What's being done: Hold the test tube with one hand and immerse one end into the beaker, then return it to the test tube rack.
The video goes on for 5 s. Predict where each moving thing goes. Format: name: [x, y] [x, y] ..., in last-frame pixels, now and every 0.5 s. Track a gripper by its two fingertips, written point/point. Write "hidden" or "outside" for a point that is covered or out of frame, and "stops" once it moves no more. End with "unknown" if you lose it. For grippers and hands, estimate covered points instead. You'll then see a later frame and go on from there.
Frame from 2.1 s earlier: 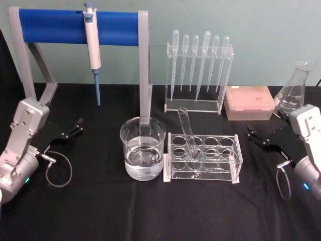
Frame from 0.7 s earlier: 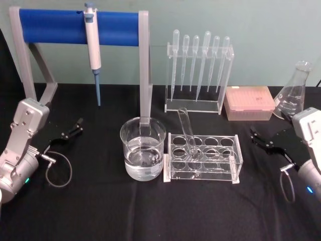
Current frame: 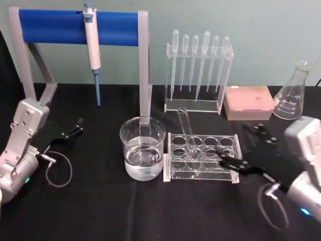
clear glass test tube: [190, 141] [190, 141] [190, 141] [192, 138] [199, 123] [206, 107] stops
robot's right gripper: [221, 151]/[248, 128] [177, 143]/[201, 119] [170, 137]/[188, 119] [177, 133]/[184, 126] [191, 108]/[198, 103] [197, 96]/[204, 92] stops

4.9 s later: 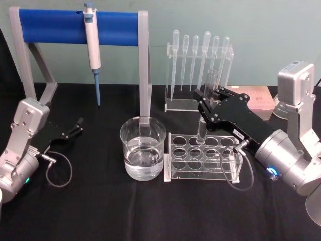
clear glass test tube: [206, 107] [206, 107] [206, 107] [203, 105] [190, 94] [153, 89] [144, 121] [144, 129] stops
robot's right gripper: [197, 96]/[204, 91] [197, 96]/[204, 91] [197, 96]/[204, 91] [197, 96]/[204, 91] [192, 89]/[199, 85] [141, 79]/[148, 74] [133, 112]/[139, 107] [133, 120]/[139, 115] stops

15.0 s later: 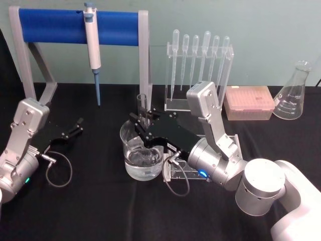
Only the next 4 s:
clear glass test tube: [144, 128] [144, 108] [189, 71] [201, 103] [196, 120] [192, 132] [191, 136] stops
robot's right gripper: [133, 119]/[139, 114] [133, 98]/[140, 93] [176, 59]/[184, 53] [195, 95]/[202, 90] [185, 110]/[192, 105] [180, 123]/[187, 119] [178, 131]/[190, 121] [212, 145]/[240, 127] [262, 123]/[295, 116]

